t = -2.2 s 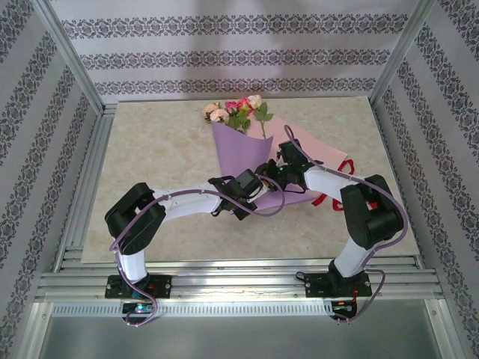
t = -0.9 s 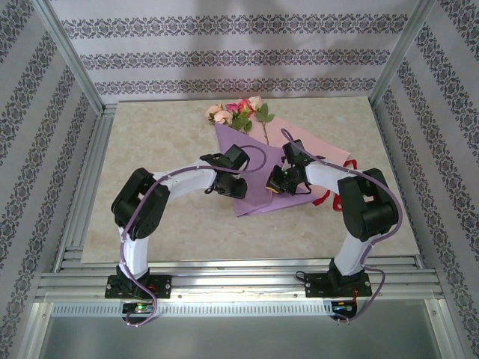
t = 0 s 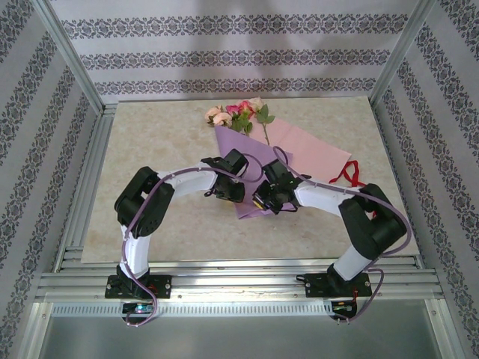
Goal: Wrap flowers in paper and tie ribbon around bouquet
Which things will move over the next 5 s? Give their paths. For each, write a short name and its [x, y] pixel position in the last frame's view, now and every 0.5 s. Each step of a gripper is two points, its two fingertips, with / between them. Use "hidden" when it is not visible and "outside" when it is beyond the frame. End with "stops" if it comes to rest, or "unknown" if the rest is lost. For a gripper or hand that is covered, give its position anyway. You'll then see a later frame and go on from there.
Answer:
robot's left gripper: [234, 198]/[239, 199] [219, 188]/[230, 187] [227, 182]/[234, 178] [229, 189]/[237, 185] [232, 217]/[238, 213] [239, 217]/[240, 216] [246, 210]/[246, 210] stops
robot's right gripper: [256, 202]/[257, 203] [258, 206]/[258, 206] [258, 206]/[258, 207] [258, 206]/[259, 206] [258, 206]/[259, 206] [258, 206]/[258, 206] [267, 202]/[272, 211] [258, 208]/[263, 224] [257, 207]/[259, 221] [253, 203]/[255, 218] [253, 206]/[254, 211]

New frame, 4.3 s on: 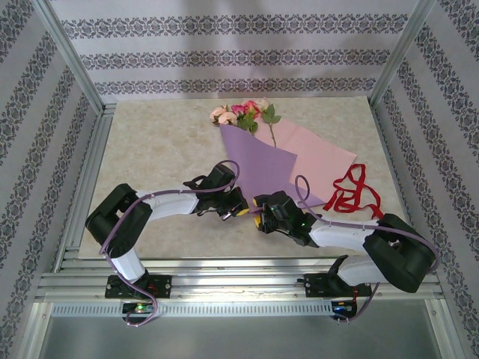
purple and pink wrapping paper: [281, 164] [281, 164] [281, 164] [281, 164] [281, 164] [280, 165] [281, 165] [282, 165] [283, 165] [277, 163] [270, 161]
robot's left gripper: [247, 209]/[247, 209] [247, 209]/[247, 209] [243, 206]/[247, 202] [240, 202]/[246, 195] [238, 192]/[242, 187] [240, 182]/[240, 181] [234, 169]/[234, 168] [232, 163]/[233, 160] [230, 150]/[231, 147] [227, 139]/[229, 135] [225, 137]/[225, 137]
robot's right gripper: [254, 202]/[255, 217] [253, 205]/[254, 216] [253, 207]/[253, 207] [253, 207]/[253, 207] [252, 208]/[252, 208] [253, 208]/[253, 208] [254, 208]/[254, 208] [254, 208]/[254, 208] [252, 209]/[252, 209] [251, 211]/[251, 211] [249, 209]/[249, 210]

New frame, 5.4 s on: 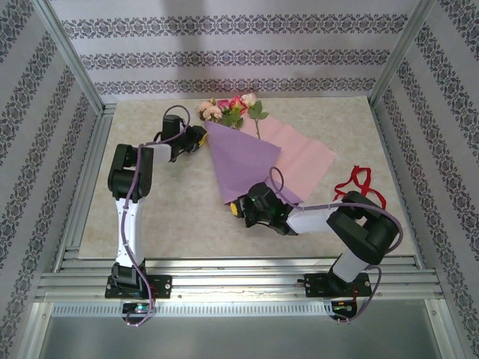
purple and pink wrapping paper: [263, 159] [261, 162] [261, 162] [262, 161] [257, 159] [247, 155] [249, 156] [253, 157] [245, 156] [234, 155] [231, 156]
robot's left gripper: [203, 137]/[205, 133] [222, 163]/[225, 160] [238, 195]/[240, 193] [237, 204]/[238, 203] [237, 204]/[237, 203] [238, 202]/[240, 200] [242, 195]/[242, 194] [250, 198]/[250, 197] [230, 188]/[230, 188] [228, 199]/[228, 199] [217, 198]/[220, 194]
robot's right gripper: [232, 206]/[232, 206] [244, 191]/[252, 207] [300, 201]/[306, 216] [295, 201]/[296, 205] [287, 192]/[287, 192] [254, 174]/[254, 174] [274, 177]/[274, 177] [270, 176]/[271, 177] [260, 176]/[260, 176] [227, 175]/[227, 175] [218, 186]/[219, 185]

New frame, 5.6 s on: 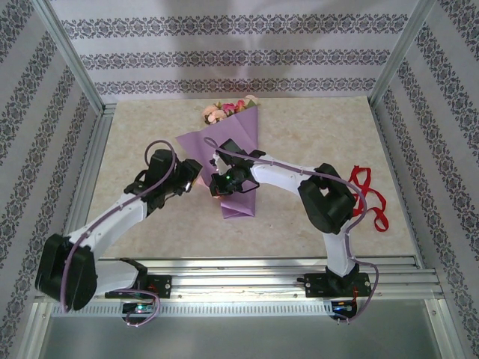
robot's left gripper: [196, 176]/[200, 168] [206, 181]/[208, 179] [208, 186]/[209, 185] [208, 186]/[209, 185] [213, 175]/[219, 169] [232, 202]/[234, 198] [229, 204]/[232, 202] [228, 205]/[230, 203] [226, 205]/[227, 204] stops
robot's right gripper: [212, 194]/[213, 194] [210, 197]/[218, 197] [255, 171]/[263, 175] [246, 197]/[250, 199] [240, 204]/[246, 207] [241, 202]/[247, 205] [259, 198]/[265, 201] [255, 206]/[259, 209] [249, 203]/[254, 205] [251, 195]/[259, 200] [250, 190]/[255, 193]

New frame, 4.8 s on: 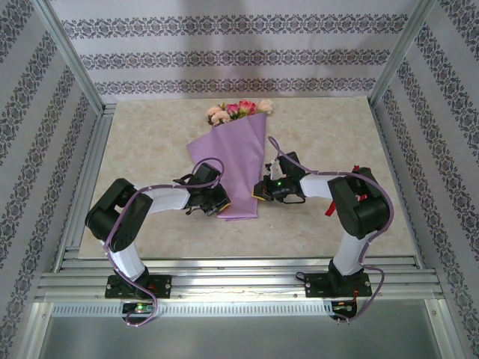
bunch of roses: [239, 145] [236, 144] [232, 143] [228, 143] [227, 142] [233, 145] stops
robot's left gripper: [225, 205]/[226, 204] [225, 204]/[226, 204] [223, 203]/[224, 203] [222, 203]/[223, 202] [214, 202]/[219, 200] [216, 200]/[222, 195] [201, 187]/[206, 180] [233, 196]/[237, 193] [223, 208]/[225, 205] stops
robot's right gripper: [252, 194]/[253, 194] [250, 178]/[253, 180] [246, 165]/[251, 168] [245, 152]/[250, 156] [248, 153]/[248, 153] [256, 162]/[256, 162] [256, 163]/[256, 163] [256, 163]/[256, 163] [253, 154]/[257, 158] [259, 147]/[260, 147] [260, 137]/[260, 138]

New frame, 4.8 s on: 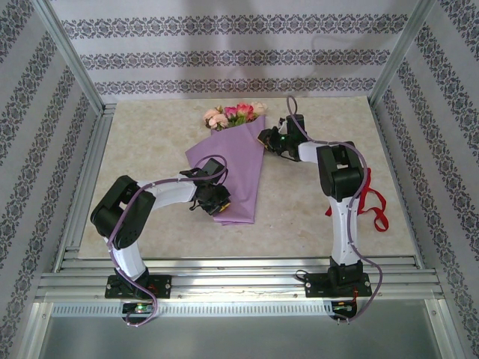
purple and pink wrapping paper: [231, 166] [230, 165] [229, 165] [229, 165] [230, 165] [232, 165] [233, 165] [239, 165] stops
bunch of roses: [236, 147] [234, 146] [234, 146] [234, 146] [235, 146] [238, 146] [239, 146] [246, 146] [250, 146] [251, 146] [247, 145]
robot's right gripper: [258, 137]/[260, 140] [260, 126]/[262, 130] [261, 117]/[263, 121] [262, 117]/[266, 125] [260, 161]/[265, 169] [254, 179]/[254, 179] [248, 197]/[254, 201] [247, 206]/[255, 212] [252, 218]/[252, 218] [255, 217]/[261, 222] [255, 221]/[256, 221]

